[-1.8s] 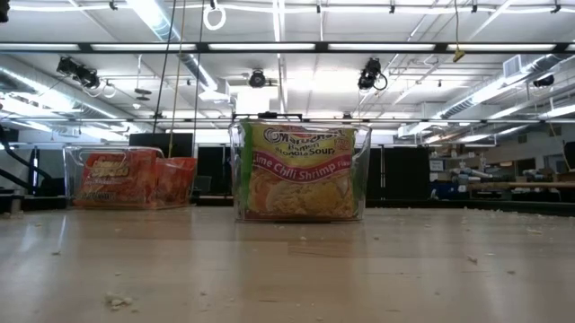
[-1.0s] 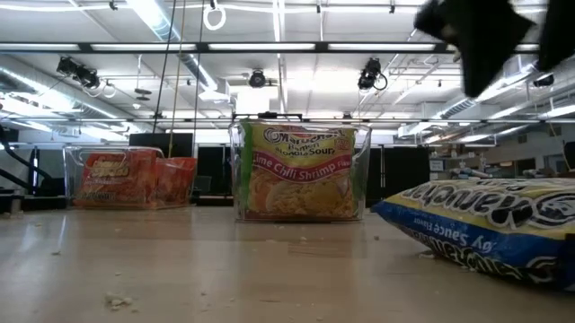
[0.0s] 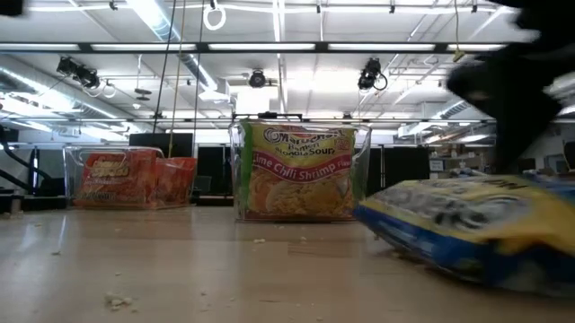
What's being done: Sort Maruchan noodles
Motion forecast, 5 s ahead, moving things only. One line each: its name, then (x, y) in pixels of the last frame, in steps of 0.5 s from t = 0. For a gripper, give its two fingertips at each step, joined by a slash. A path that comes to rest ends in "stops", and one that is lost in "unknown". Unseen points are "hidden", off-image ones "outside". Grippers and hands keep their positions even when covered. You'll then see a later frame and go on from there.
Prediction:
blue and yellow ramen packet: (482, 231) (473, 231) (478, 231) (484, 231) (491, 229) (499, 226) (504, 219) (172, 82) (38, 35) hidden hidden
robot's left gripper: outside (287, 89)/(332, 19) (377, 219)/(424, 154) (403, 236)/(448, 189) (392, 206)/(447, 160) (414, 251)/(472, 197) (424, 247)/(434, 239) (212, 41)/(217, 33) outside outside outside
robot's right gripper: outside/(516, 220) (480, 184)/(441, 180) outside outside outside outside outside outside/(562, 37) outside outside/(276, 6) outside/(240, 28)

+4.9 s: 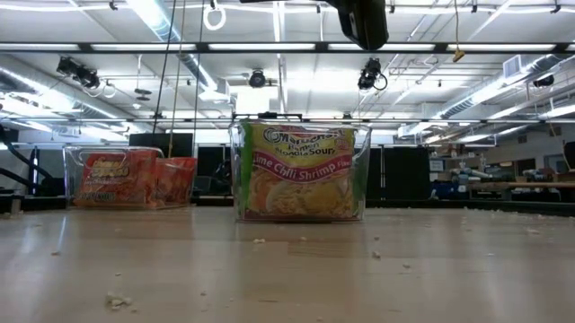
robot's left gripper: outside outside outside outside outside outside outside (126, 13)/outside (208, 20)/(209, 19) (177, 45)/(177, 44) (136, 52)/(135, 51)
robot's right gripper: outside/(241, 26) (200, 5)/(223, 49) outside/(218, 42) outside/(227, 45) outside/(231, 29) outside/(252, 41) outside/(259, 24) outside (410, 23)/(409, 25) (424, 56)/(423, 57) (434, 86)/(434, 86)

